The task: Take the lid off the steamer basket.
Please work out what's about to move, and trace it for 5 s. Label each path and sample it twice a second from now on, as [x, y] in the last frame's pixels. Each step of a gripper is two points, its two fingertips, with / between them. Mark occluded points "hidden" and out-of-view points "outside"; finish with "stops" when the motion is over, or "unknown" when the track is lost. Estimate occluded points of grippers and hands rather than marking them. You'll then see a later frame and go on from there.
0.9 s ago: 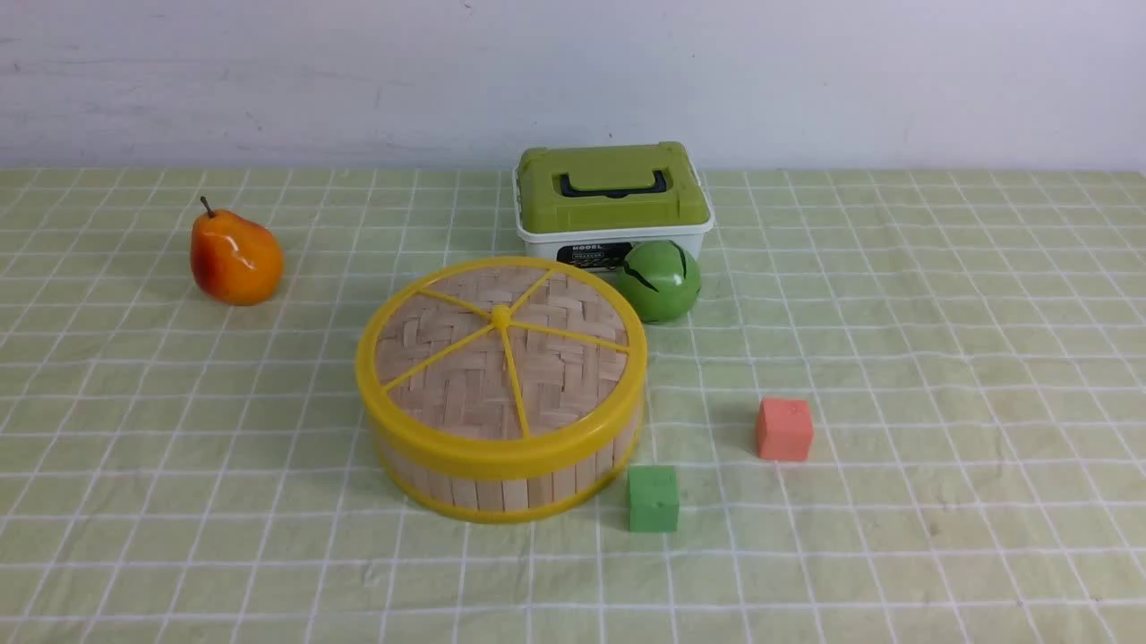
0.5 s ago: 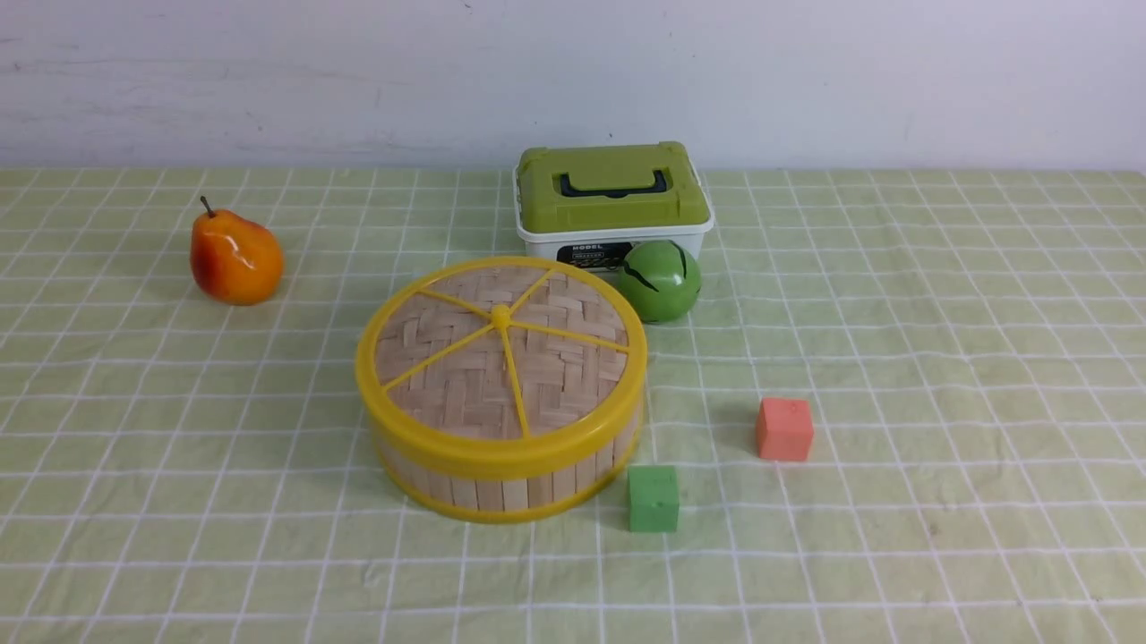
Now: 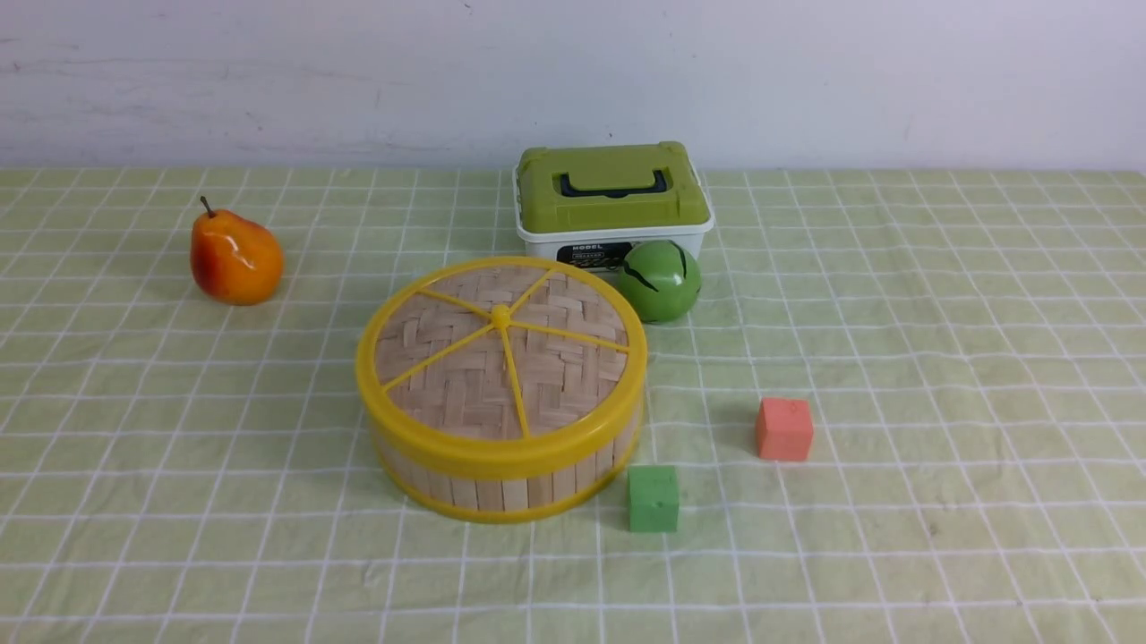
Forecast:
woven bamboo steamer lid with yellow rim: [501, 358] [501, 358] [501, 358] [501, 358] [501, 358] [501, 358] [501, 358] [501, 358] [501, 358] [423, 290] [154, 174]
robot's left gripper: outside outside outside outside outside [279, 274]/[279, 274] [482, 259]/[495, 261] [474, 301]/[523, 312] [493, 317]/[513, 321] [454, 207]/[472, 211] [78, 142]/[102, 145]

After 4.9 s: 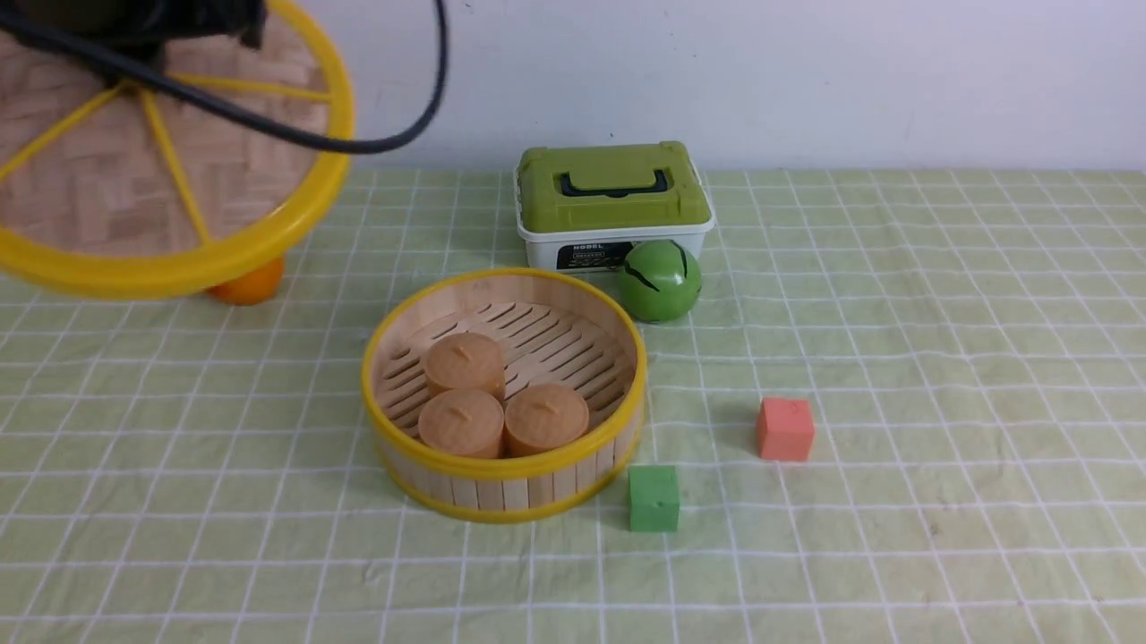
woven bamboo steamer lid with yellow rim: [145, 127] [190, 361] [206, 411] stops
robot's left gripper: [130, 63]/[155, 68] [154, 357]/[172, 355] [177, 353]/[224, 341] outside outside outside outside outside stops

